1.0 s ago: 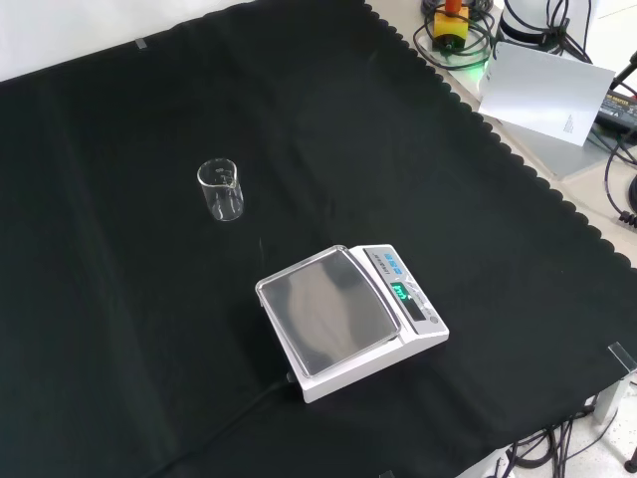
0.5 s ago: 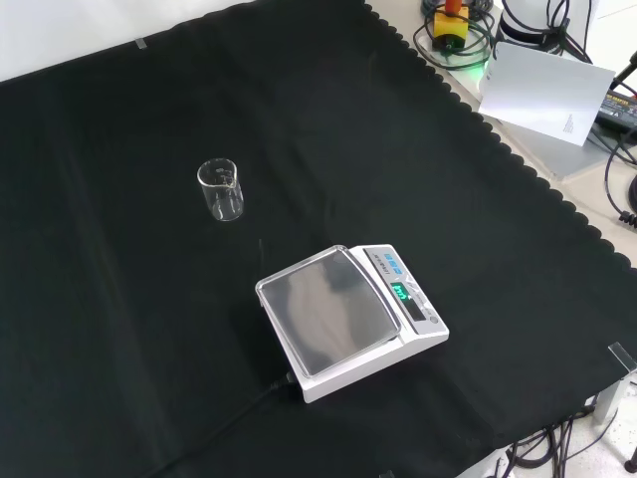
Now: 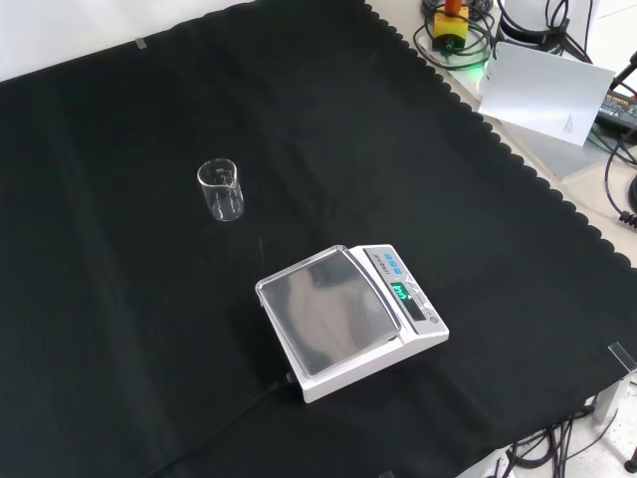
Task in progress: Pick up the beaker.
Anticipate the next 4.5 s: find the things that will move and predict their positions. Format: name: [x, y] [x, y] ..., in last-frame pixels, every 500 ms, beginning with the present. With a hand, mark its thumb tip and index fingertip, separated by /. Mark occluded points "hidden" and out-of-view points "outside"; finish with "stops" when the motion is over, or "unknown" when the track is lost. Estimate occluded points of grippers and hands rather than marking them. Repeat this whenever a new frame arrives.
white five-fingered robot hand: outside outside [275, 90]/[180, 49] [258, 123]/[167, 91] [252, 153]/[164, 129] [246, 183]/[161, 166] [240, 195]/[159, 181] [235, 202]/[166, 193] [236, 201]/[180, 197] [237, 199]/[185, 194]

